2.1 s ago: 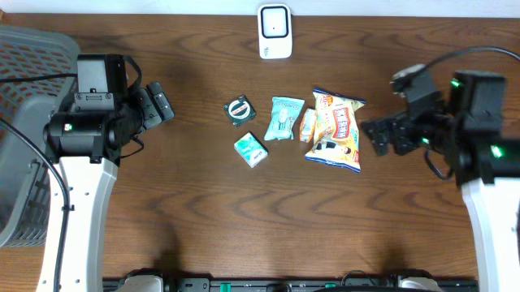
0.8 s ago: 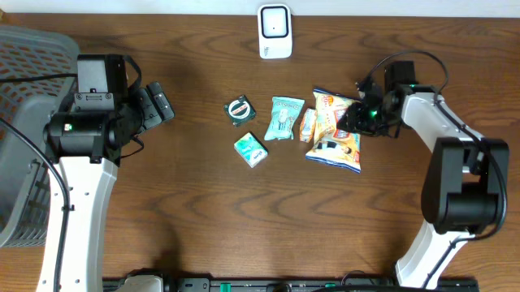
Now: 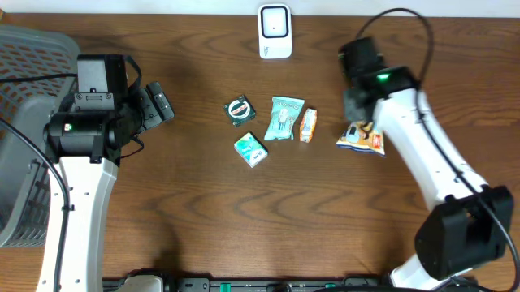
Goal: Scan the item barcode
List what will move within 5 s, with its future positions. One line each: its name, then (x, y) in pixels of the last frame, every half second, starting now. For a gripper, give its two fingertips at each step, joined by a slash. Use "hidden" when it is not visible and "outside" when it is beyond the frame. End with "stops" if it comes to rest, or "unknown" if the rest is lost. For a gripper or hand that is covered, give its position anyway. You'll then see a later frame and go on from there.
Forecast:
yellow snack bag: (363, 118) (374, 134) (385, 145) (388, 145) (396, 155) (412, 164) (416, 165) (420, 165) (426, 161) (398, 148) (399, 144)
right gripper: (359, 120)/(366, 124) (358, 132)/(365, 138) (348, 136)/(346, 149) (349, 132)/(341, 143) (381, 130)/(403, 152) (388, 138)/(423, 159) (375, 149)/(408, 159) (377, 157)/(408, 165) (391, 157)/(415, 165) (381, 148)/(387, 152) (385, 141)/(390, 145)

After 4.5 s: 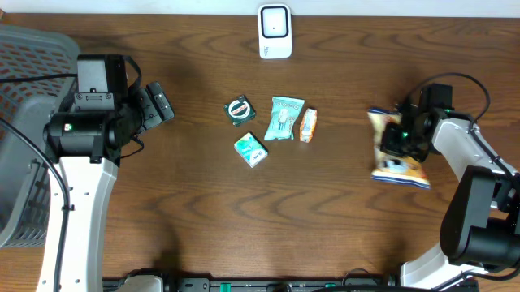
yellow snack bag: (398, 148) (399, 144) (399, 140) (374, 129) (318, 137) (315, 160) (315, 162) (313, 157) (300, 81) (288, 40) (301, 17)
small orange tissue pack: (308, 125) (308, 125) (308, 125) (308, 125) (308, 125) (309, 120) (309, 117) (310, 113) stops
teal wipes pouch: (284, 118) (284, 118) (284, 118) (284, 118) (284, 118) (283, 119) (282, 118) (282, 116) (281, 108) stops
right gripper: (381, 148)/(387, 152) (385, 141)/(390, 145) (389, 135)/(392, 138) (371, 125)/(373, 128) (319, 134)/(321, 137) (333, 140)/(348, 151) (333, 151)/(345, 159) (325, 163)/(330, 167) (314, 101)/(316, 104) (304, 63)/(305, 66) (308, 39)/(311, 42)

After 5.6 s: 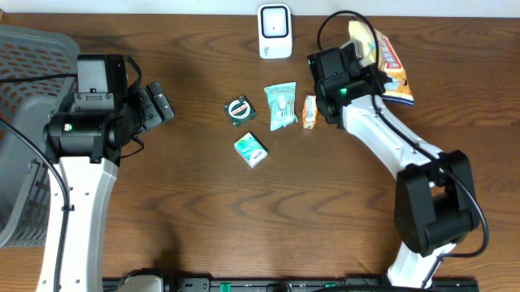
yellow snack bag: (380, 63) (362, 92) (354, 111) (353, 111) (348, 109) (339, 51) (291, 19) (294, 34) (302, 41) (388, 31) (510, 120)
right gripper: (387, 77)/(390, 81) (354, 97)/(357, 102) (345, 105)/(344, 128) (363, 76)/(363, 95) (353, 114)/(356, 118) (346, 64)/(349, 70) (292, 40)/(295, 45) (292, 56)/(295, 62) (300, 61)/(303, 67) (392, 50)/(396, 55) (449, 65)/(471, 79)

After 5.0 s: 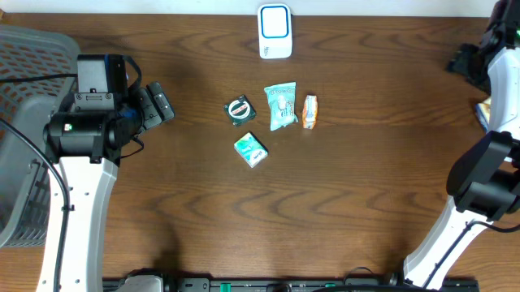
small orange tissue pack: (310, 112) (310, 112) (310, 112) (312, 114) (304, 76) (314, 103) (323, 131) (340, 135) (353, 135) (353, 135) (346, 133)
right gripper: (449, 65)/(471, 79) (335, 84)/(363, 94) (298, 105)/(320, 110) (307, 116)/(314, 119) (301, 81)/(303, 84) (310, 107)/(313, 111) (319, 134)/(323, 137) (337, 138)/(348, 142) (349, 118)/(371, 122) (353, 130)/(367, 134) (345, 134)/(350, 137)

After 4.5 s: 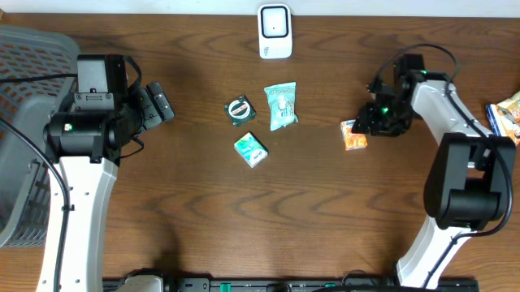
small orange tissue pack: (353, 135) (346, 133) (319, 104) (302, 102) (294, 100) (288, 94) hidden (281, 28) hidden hidden hidden
right gripper: (353, 130)/(367, 134) (345, 134)/(350, 137) (318, 106)/(320, 109) (302, 104)/(304, 107) (295, 101)/(297, 105) (291, 93)/(294, 100) (280, 45)/(284, 49) (276, 28)/(284, 27) (281, 26)/(288, 24) (305, 21)/(312, 21) (351, 32)/(357, 33)

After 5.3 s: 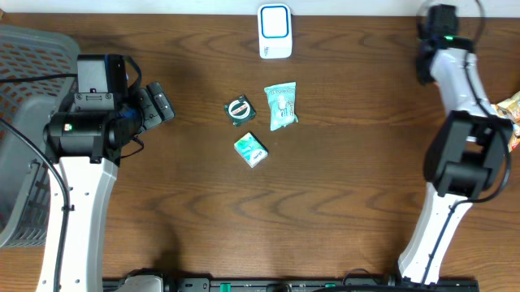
small orange tissue pack: (439, 78) (457, 91) (468, 98) stops
teal wipes pouch: (281, 105) (281, 105) (281, 105) (281, 105) (282, 106) (281, 107) (284, 112) (293, 114) (302, 146) stops
right gripper: (427, 76)/(435, 79) (395, 82)/(415, 86) (339, 87)/(361, 92) (268, 103)/(284, 103) (248, 121)/(270, 124) (258, 129)/(275, 133) (274, 128)/(283, 131) (291, 118)/(296, 121) (318, 138)/(329, 149) (293, 151)/(309, 158) (267, 164)/(288, 167)

